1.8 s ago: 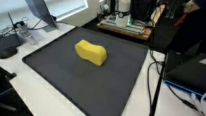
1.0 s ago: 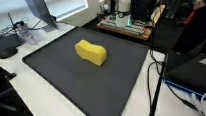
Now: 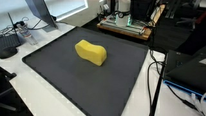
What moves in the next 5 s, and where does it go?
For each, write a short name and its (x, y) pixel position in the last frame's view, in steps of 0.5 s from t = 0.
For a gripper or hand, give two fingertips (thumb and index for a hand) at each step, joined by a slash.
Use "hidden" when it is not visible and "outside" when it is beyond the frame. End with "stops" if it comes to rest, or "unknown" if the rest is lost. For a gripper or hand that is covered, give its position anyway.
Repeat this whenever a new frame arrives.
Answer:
operator's hand holding a controller: outside outside outside (181, 5)/(175, 10) (174, 12)/(168, 17) (173, 17)/(166, 22) outside outside outside outside outside
gripper: outside (103, 4)/(116, 8) (93, 13)/(103, 16) (86, 15)/(93, 16) (83, 16)/(87, 16) (78, 17)/(81, 18) (70, 15)/(70, 16) (62, 13)/(65, 17) (61, 9)/(68, 18) (69, 12)/(80, 23) (71, 14)/(82, 25)

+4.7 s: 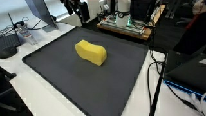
gripper: (71, 14)/(83, 25) (74, 17)/(86, 28) (86, 29)/(98, 42) (101, 36)/(115, 49) (107, 27)/(122, 37) (114, 20)/(131, 28) (108, 12)/(122, 16) (97, 8)/(108, 10) (97, 8)/(109, 10) (91, 13)/(101, 12) (80, 23)/(88, 21)

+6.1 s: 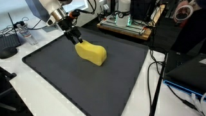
operator's hand holding a controller: (182, 12)/(175, 21) (184, 11)/(177, 21) (184, 9)/(177, 19) (185, 8)/(178, 18) (186, 7)/(179, 17) (186, 6)/(179, 17) (186, 6)/(178, 16) (184, 6)/(177, 16) (183, 4)/(175, 14) (183, 2)/(176, 10) outside
gripper: (76, 44)/(82, 43) (80, 47)/(86, 45) (81, 48)/(86, 46) (83, 48)/(85, 47) (84, 48)/(85, 48) (84, 48)/(85, 48) (84, 48)/(85, 48) (84, 48)/(85, 48) (83, 48)/(86, 47) (81, 45)/(87, 42) (78, 40)/(83, 37)

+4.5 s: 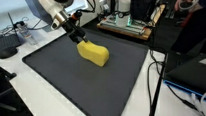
operator's hand holding a controller: (183, 2)/(176, 10) outside outside outside outside outside outside outside outside outside (193, 13)/(184, 21)
gripper: (81, 45)/(87, 42) (78, 40)/(84, 38) (81, 35)/(88, 35) (85, 32)/(89, 37) (86, 27)/(89, 34) (90, 23)/(94, 31) (95, 20)/(101, 30) (101, 24)/(108, 35) (90, 24)/(96, 37) (71, 27)/(74, 38) (62, 29)/(62, 38)

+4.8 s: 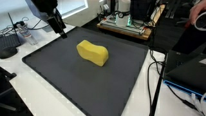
operator's hand holding a controller: (200, 15)/(192, 24) (183, 10)/(171, 17) (172, 4)/(162, 10) outside outside outside outside outside outside outside outside
gripper: (64, 28)/(65, 38) (61, 31)/(59, 38) (61, 33)/(58, 37) (66, 34)/(63, 36) (72, 32)/(70, 31) (76, 34)/(75, 33) (81, 35)/(80, 33) (86, 34)/(86, 31) (93, 33)/(92, 30) (100, 32)/(98, 28) (101, 32)/(99, 28)

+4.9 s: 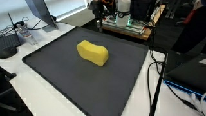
gripper: (101, 32)/(100, 28) (100, 32)/(98, 28) (101, 37)/(97, 37) (99, 41)/(94, 45) (97, 34)/(90, 39) (96, 31)/(88, 37) (92, 35)/(84, 42) (92, 38)/(84, 45) (90, 39)/(83, 46) (89, 41)/(81, 47) (89, 42)/(81, 49)

